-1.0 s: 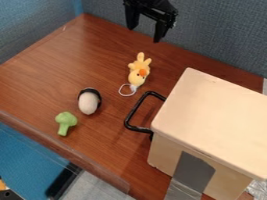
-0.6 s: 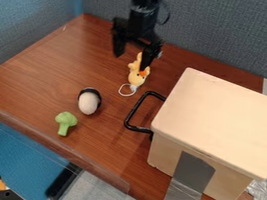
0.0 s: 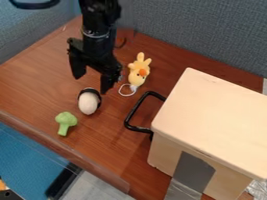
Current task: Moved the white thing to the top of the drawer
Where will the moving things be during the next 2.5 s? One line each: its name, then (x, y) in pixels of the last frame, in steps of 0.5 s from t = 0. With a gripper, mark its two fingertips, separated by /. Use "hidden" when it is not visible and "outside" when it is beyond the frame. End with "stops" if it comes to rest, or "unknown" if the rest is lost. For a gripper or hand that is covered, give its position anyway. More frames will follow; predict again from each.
white toy sushi with black band: (89, 101) (93, 97) (109, 82) (154, 58) (207, 74) (190, 100)
black robot gripper: (78, 78)/(103, 93) (84, 91)/(106, 104) (104, 76)/(122, 87) (149, 52)/(168, 64) (202, 68)/(221, 81) (184, 89)/(209, 111)

